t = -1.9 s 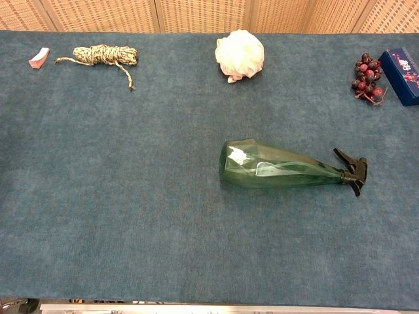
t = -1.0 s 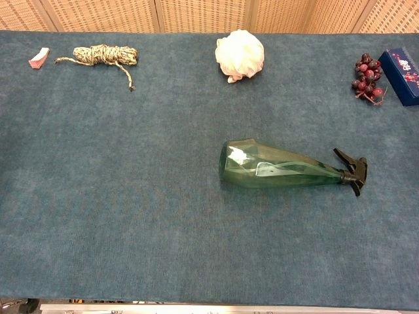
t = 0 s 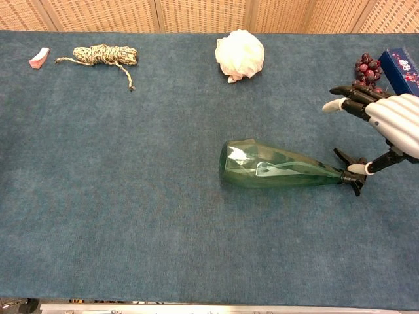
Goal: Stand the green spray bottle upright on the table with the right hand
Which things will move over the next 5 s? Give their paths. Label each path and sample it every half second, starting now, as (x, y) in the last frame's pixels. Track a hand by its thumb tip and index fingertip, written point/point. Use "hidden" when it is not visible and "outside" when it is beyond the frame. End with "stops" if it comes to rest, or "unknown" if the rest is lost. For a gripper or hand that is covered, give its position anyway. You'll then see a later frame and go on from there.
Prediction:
green spray bottle: (285, 167) (285, 167) (283, 165) (278, 166) (279, 166) (280, 166) (280, 166) (280, 166) (280, 166) (285, 166) (301, 169)
white and black robot hand: (348, 168)/(323, 109) (321, 181)/(291, 116) (312, 181)/(282, 118) (319, 154)/(293, 94) (311, 140)/(286, 78) (298, 127)/(272, 76) (272, 112)/(248, 108) (245, 125)/(231, 151) (235, 149)/(225, 177) (249, 162)/(240, 192) (276, 171)/(268, 202)

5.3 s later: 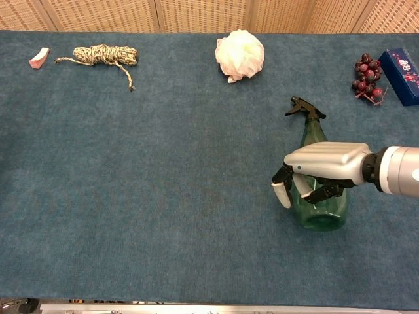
green spray bottle: (318, 171) (349, 169) (369, 165) (374, 163) (368, 167) (368, 167) (368, 167) (368, 167) (354, 168) (331, 169) (317, 168)
white and black robot hand: (295, 176)/(288, 207) (334, 173)/(326, 205) (359, 168)/(350, 199) (376, 159)/(365, 189) (361, 136)/(345, 147) (375, 128)/(351, 93) (383, 134)/(357, 78) (370, 137)/(345, 85) (347, 138)/(323, 87) (318, 139)/(294, 87) (295, 138)/(269, 84)

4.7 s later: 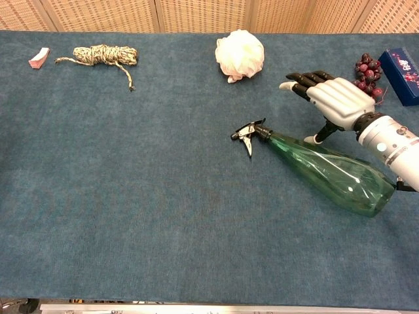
green spray bottle: (321, 169) (314, 167) (314, 168) (314, 168) (313, 168) (312, 163) (314, 159) stops
white and black robot hand: (304, 140)/(280, 87) (289, 137)/(262, 82) (307, 130)/(279, 64) (306, 168)/(270, 104) (317, 189)/(273, 132) (342, 180)/(303, 125) (365, 160)/(330, 100) (359, 167)/(324, 101) (331, 179)/(296, 121) (309, 187)/(276, 139) (303, 187)/(274, 147)

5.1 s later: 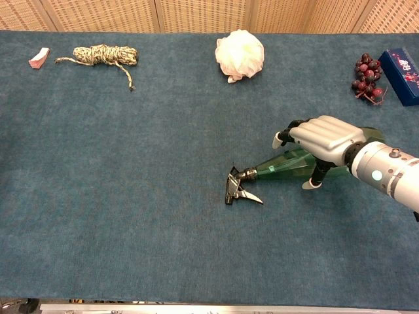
green spray bottle: (315, 160) (314, 157) (314, 155) (304, 141) (288, 122) (285, 99) (300, 89) (316, 89) (321, 91) (318, 97) (322, 105)
white and black robot hand: (302, 187)/(274, 148) (291, 178)/(269, 151) (289, 175)/(271, 152) (283, 156)/(266, 128) (274, 133)/(262, 98) (275, 110)/(272, 66) (296, 101)/(307, 56) (315, 98)/(334, 57) (321, 98)/(342, 60) (318, 103)/(338, 66) (313, 120)/(340, 77)

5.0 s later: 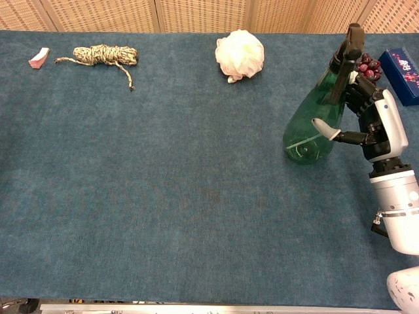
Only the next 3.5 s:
green spray bottle: (322, 105) (331, 110) (332, 106) stops
white and black robot hand: (313, 120)/(340, 77) (318, 128)/(333, 77) (325, 126)/(362, 64) (329, 125)/(375, 59) (360, 109)/(407, 54) (400, 92)/(418, 42) outside outside

